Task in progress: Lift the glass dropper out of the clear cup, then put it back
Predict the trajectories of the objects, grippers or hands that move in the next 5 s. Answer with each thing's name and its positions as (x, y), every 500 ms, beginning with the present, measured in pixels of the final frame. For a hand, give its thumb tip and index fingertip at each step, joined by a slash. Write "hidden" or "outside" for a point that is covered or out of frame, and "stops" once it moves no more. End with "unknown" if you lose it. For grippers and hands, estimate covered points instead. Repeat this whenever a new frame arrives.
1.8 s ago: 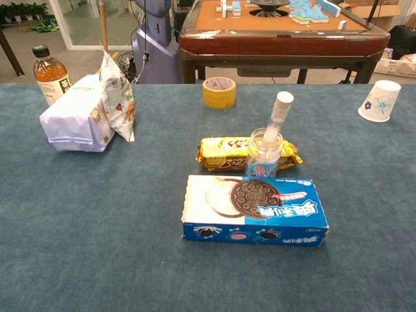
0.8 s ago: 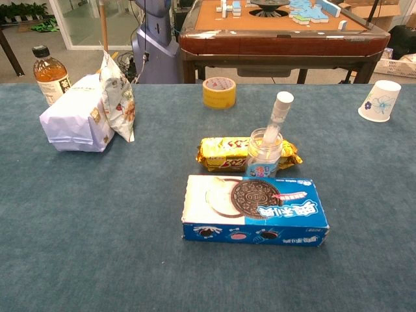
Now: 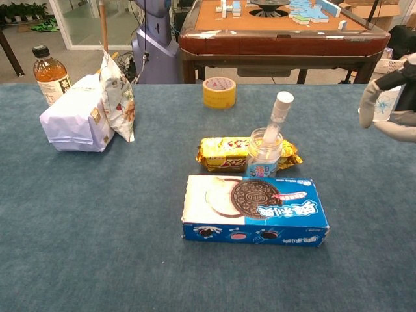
glass dropper with white cap: (270, 138) (270, 138) (270, 138) (265, 137) (258, 135) (254, 134) (261, 136) stops
five-fingered robot hand: (377, 123)/(365, 125) (342, 116)/(328, 130) (315, 117)/(300, 135) (296, 119)/(281, 136) (283, 116)/(268, 133) (281, 109)/(266, 122) (303, 100)/(293, 96) (293, 126)/(289, 99) (269, 135)/(266, 109) (263, 134)/(262, 112) (258, 130)/(258, 113)

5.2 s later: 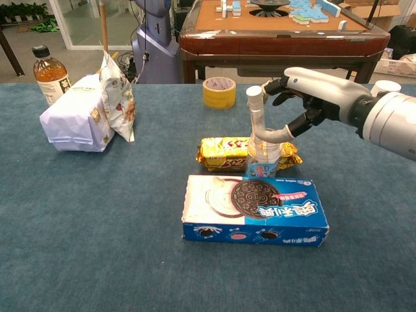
glass dropper with white cap: (259, 135) (260, 129) (267, 99) (290, 67) (317, 52) (328, 58) (346, 86) (338, 74) (349, 88) (345, 68) (350, 79)
five-fingered robot hand: (255, 128)/(256, 112) (257, 125)/(258, 108) (266, 96)/(266, 79) (292, 63)/(289, 50) (324, 42)/(321, 31) (343, 41)/(335, 31) (348, 85)/(341, 73) (347, 63)/(339, 55) (352, 85)/(345, 73) (354, 58)/(346, 49) (356, 75)/(348, 64)

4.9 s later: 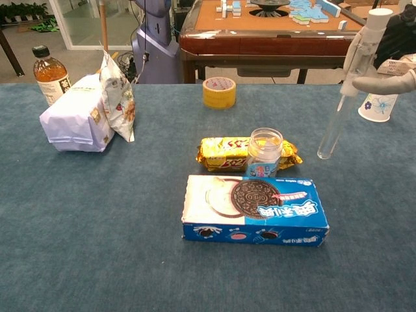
glass dropper with white cap: (352, 84) (343, 59) (354, 83) (333, 55) (305, 53) (291, 63) (282, 79) (274, 108) (270, 123) (271, 130) (267, 134)
five-fingered robot hand: (355, 83)/(347, 72) (359, 45)/(349, 35) (359, 81)/(351, 69) (346, 41)/(338, 32) (314, 38)/(310, 30) (296, 55)/(293, 45) (284, 77)/(283, 67) (277, 105)/(275, 96) (273, 121)/(272, 111) (274, 128)/(273, 118) (274, 134)/(277, 120)

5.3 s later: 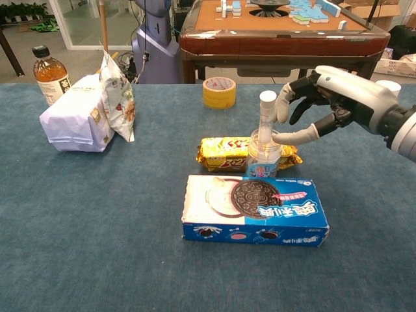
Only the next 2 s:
five-fingered robot hand: (274, 138)/(281, 120) (310, 118)/(315, 97) (398, 118)/(404, 90) outside outside

